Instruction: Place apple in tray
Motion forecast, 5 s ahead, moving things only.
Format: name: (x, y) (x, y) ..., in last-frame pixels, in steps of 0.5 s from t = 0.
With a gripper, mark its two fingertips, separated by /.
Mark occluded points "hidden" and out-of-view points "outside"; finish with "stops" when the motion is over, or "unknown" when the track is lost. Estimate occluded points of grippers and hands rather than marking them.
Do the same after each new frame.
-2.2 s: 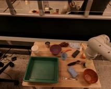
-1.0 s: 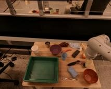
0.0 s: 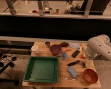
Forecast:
robot's right gripper: (87, 66)/(84, 53) (87, 66)/(84, 53) (88, 64)/(86, 51) (89, 60)/(87, 48) (88, 58)/(87, 47) (88, 58)/(87, 48) (87, 58)/(87, 48) (87, 58)/(87, 48) (87, 58)/(87, 48) (87, 58)/(87, 49) (87, 59)/(87, 50)

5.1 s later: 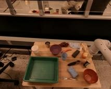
red-yellow apple: (85, 55) (85, 55) (85, 55) (85, 55) (85, 55) (85, 55) (85, 55) (86, 55) (84, 54) (83, 53) (77, 54)
robot's right gripper: (87, 59)/(87, 50) (87, 59)/(87, 50) (86, 60)/(86, 50) (86, 60)/(86, 51) (86, 60)/(85, 51) (85, 60)/(85, 51) (85, 59)/(85, 52) (85, 58)/(85, 53) (87, 54)/(87, 52) (84, 53)/(83, 50) (78, 56)/(76, 53)

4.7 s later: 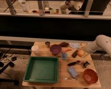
red-yellow apple: (81, 53) (76, 55) (76, 55) (75, 55) (69, 56) (60, 58) (57, 61) (56, 61) (47, 63) (45, 63) (44, 63)
robot's right gripper: (81, 54)/(80, 51) (77, 56)/(75, 53) (77, 56)/(75, 53) (77, 56)/(75, 53) (69, 57)/(66, 54) (59, 60)/(57, 57) (58, 62)/(55, 59) (57, 62)/(54, 60) (48, 63)/(44, 61) (44, 64)/(40, 62) (45, 64)/(41, 62)

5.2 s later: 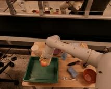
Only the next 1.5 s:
red-yellow apple: (44, 63) (40, 66) (36, 70) (31, 73)
robot's right gripper: (46, 65)/(40, 61) (49, 65)/(38, 59) stops

